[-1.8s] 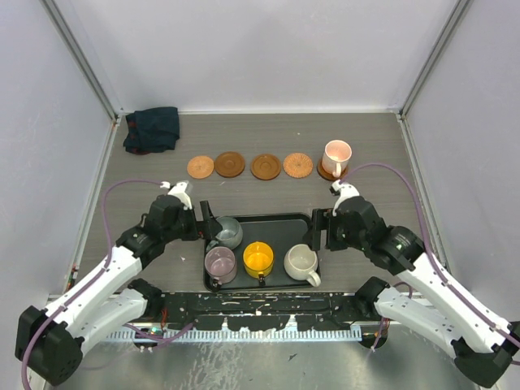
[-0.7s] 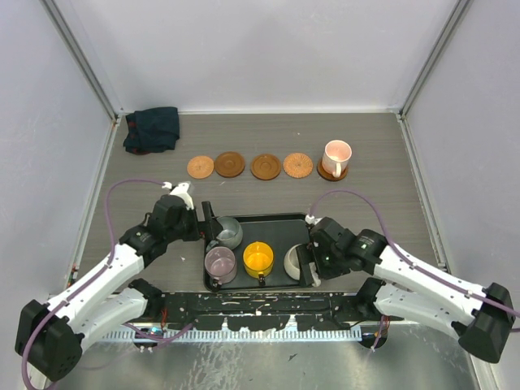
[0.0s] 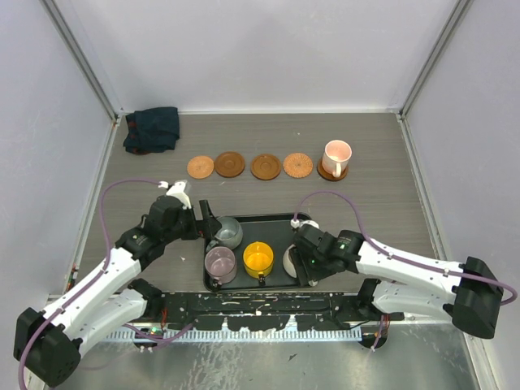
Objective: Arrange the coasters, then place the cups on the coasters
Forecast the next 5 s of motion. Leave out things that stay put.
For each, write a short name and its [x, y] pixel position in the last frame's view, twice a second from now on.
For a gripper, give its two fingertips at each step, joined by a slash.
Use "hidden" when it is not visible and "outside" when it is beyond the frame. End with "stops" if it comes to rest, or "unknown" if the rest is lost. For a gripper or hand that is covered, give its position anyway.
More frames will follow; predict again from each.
cream mug: [300, 262] [295, 253] [294, 246] [296, 243] [296, 236] [296, 225] [299, 186] [304, 159] [299, 155] stops
robot's left gripper: [196, 226]/[220, 224] [195, 226]/[220, 224] [195, 226]/[220, 224] [195, 226]/[219, 224] [194, 226]/[219, 224] [193, 226]/[218, 224] [194, 225]/[220, 223] [193, 217]/[219, 215] stops
robot's right gripper: [299, 282]/[315, 277] [299, 273]/[307, 270] [298, 266]/[308, 263] [299, 263]/[304, 261] [301, 255]/[306, 253] [300, 243]/[305, 241] [300, 208]/[306, 206] [303, 177]/[308, 176] [299, 172]/[304, 171] stops

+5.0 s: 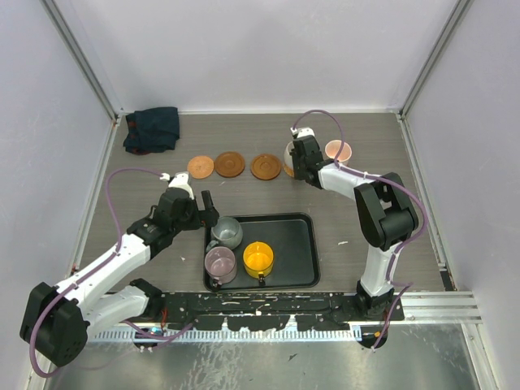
robot's left gripper: [191, 216]/[217, 213] [191, 216]/[217, 213] [191, 216]/[217, 213] [191, 216]/[217, 213] [191, 216]/[217, 213] [191, 216]/[217, 213] [193, 218]/[219, 215] [201, 223]/[226, 223] [203, 231]/[227, 233] [203, 243]/[228, 246] [205, 240]/[230, 243]
robot's right gripper: [298, 171]/[303, 170] [299, 172]/[304, 171] [299, 172]/[304, 172] [300, 173]/[305, 172] [296, 167]/[310, 166] [294, 167]/[314, 165] [306, 172]/[319, 172] [310, 203]/[317, 203] [309, 211]/[316, 211] [308, 215]/[316, 215] [304, 216]/[311, 216]

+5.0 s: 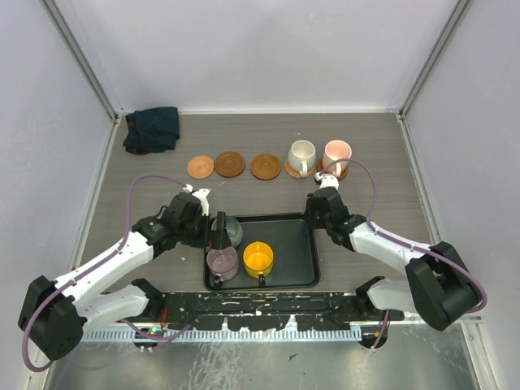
yellow mug: [258, 260] [258, 260] [258, 260] [259, 260] [260, 259] [260, 258] [259, 255] [260, 248] [261, 243] [267, 217] [263, 178]
robot's left gripper: [205, 240]/[230, 243] [205, 238]/[230, 240] [204, 234]/[229, 234] [202, 236]/[227, 236] [203, 236]/[228, 236] [204, 236]/[229, 235] [204, 236]/[229, 235] [204, 236]/[229, 235] [203, 234]/[228, 234] [202, 232]/[227, 232] [199, 229]/[225, 228]
robot's right gripper: [304, 216]/[311, 216] [278, 231]/[296, 226] [263, 271]/[285, 259] [257, 282]/[278, 269] [263, 279]/[276, 272] [265, 279]/[277, 272] [264, 274]/[273, 269] [266, 268]/[271, 266] [268, 260]/[272, 258] [271, 236]/[276, 234] [262, 186]/[267, 185]

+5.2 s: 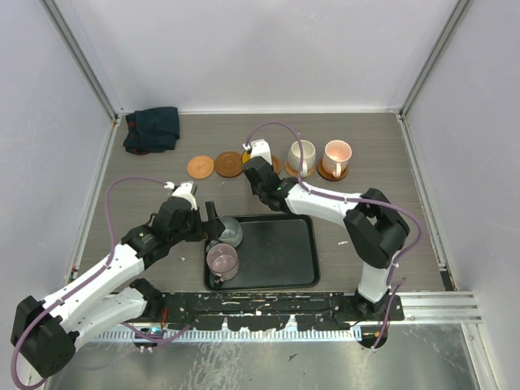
robot's left gripper: [198, 228]/[224, 226] [197, 228]/[223, 226] [197, 229]/[223, 227] [197, 229]/[223, 227] [197, 229]/[223, 227] [197, 229]/[223, 227] [197, 229]/[223, 227] [197, 228]/[223, 226] [203, 229]/[228, 232] [207, 238]/[231, 242] [205, 238]/[230, 242]
robot's right gripper: [258, 179]/[262, 178] [263, 170]/[268, 169] [265, 171]/[269, 171] [263, 172]/[267, 172] [264, 173]/[268, 173] [264, 175]/[269, 174] [260, 174]/[272, 173] [257, 175]/[276, 173] [261, 165]/[286, 163] [276, 170]/[302, 170] [273, 171]/[299, 171]

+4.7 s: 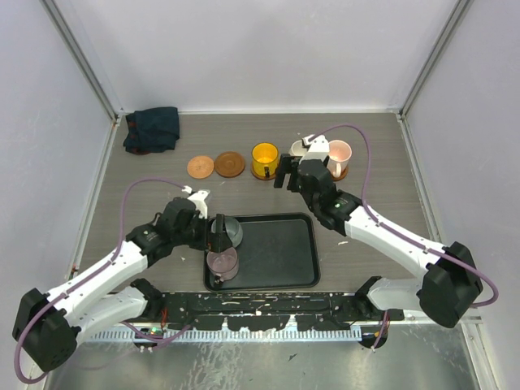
gray mug: [227, 233] [227, 233] [227, 232] [227, 231] [227, 230] [227, 227] [227, 225] [226, 222] [218, 213] [219, 192] [224, 164]
robot's left gripper: [208, 239]/[232, 243] [206, 237]/[231, 241] [207, 234]/[232, 238] [202, 237]/[227, 240] [199, 237]/[223, 239] [206, 240]/[224, 242] [211, 243]/[220, 244] [216, 242]/[220, 243] [209, 233]/[213, 234] [213, 208]/[217, 209] [218, 180]/[223, 180]
robot's right gripper: [276, 170]/[302, 170] [272, 172]/[298, 172] [271, 174]/[296, 173] [267, 176]/[292, 175] [266, 180]/[290, 179] [263, 183]/[288, 181] [262, 186]/[286, 184] [259, 189]/[283, 187] [268, 195]/[291, 194] [279, 198]/[301, 198] [288, 192]/[312, 192]

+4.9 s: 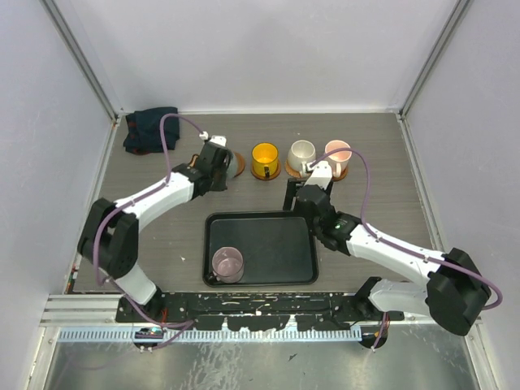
robot's left gripper: [218, 183]/[222, 183] [222, 172]/[226, 172] [223, 175]/[227, 175] [223, 175]/[228, 176] [223, 173]/[227, 173] [223, 173]/[228, 173] [223, 174]/[227, 174] [222, 177]/[226, 177] stops
robot's right gripper: [287, 192]/[311, 193] [288, 192]/[311, 192] [286, 195]/[309, 194] [285, 196]/[308, 196] [283, 198]/[305, 197] [281, 198]/[304, 197] stops

